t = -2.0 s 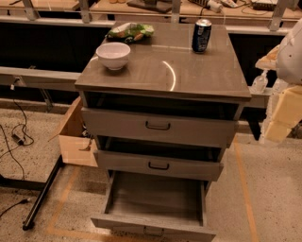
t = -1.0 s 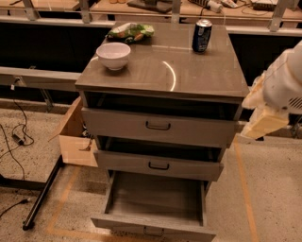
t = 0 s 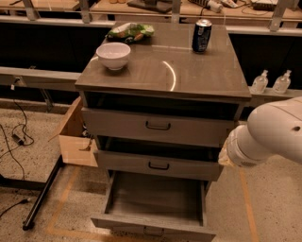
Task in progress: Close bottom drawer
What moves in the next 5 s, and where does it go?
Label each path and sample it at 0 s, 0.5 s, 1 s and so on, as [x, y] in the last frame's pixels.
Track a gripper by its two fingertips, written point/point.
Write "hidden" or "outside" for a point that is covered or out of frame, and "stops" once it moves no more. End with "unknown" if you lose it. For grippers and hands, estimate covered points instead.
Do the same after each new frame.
robot gripper: [222, 152]/[219, 162] [222, 158]/[219, 167] [217, 170]/[214, 178] [206, 183]/[204, 191] [200, 189]/[198, 197] [198, 191]/[197, 198] [200, 191]/[198, 198] [201, 195]/[199, 201] [201, 201]/[199, 207] [197, 218]/[195, 224] [193, 227]/[192, 232]

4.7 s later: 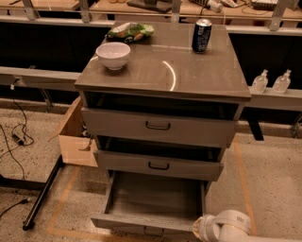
gray drawer with black handle: [154, 207] [154, 207] [154, 207] [154, 207] [154, 207] [155, 205] [155, 201] [156, 195] [157, 190] [157, 186] [157, 182]
robot gripper: [195, 224]/[193, 230] [193, 228]/[191, 233] [190, 232]/[188, 237] [188, 234]/[186, 238] [185, 234]/[184, 238] [183, 232]/[181, 235] [180, 225]/[177, 228] [177, 216]/[174, 218] [173, 208]/[170, 209] [173, 200]/[169, 201] [174, 194]/[170, 195]

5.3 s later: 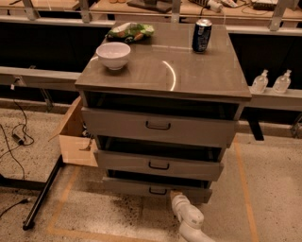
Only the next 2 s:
robot gripper: [175, 191]/[171, 191] [178, 188]/[174, 189] [180, 189]/[176, 190] [182, 192]/[178, 192] [184, 194]/[181, 195]

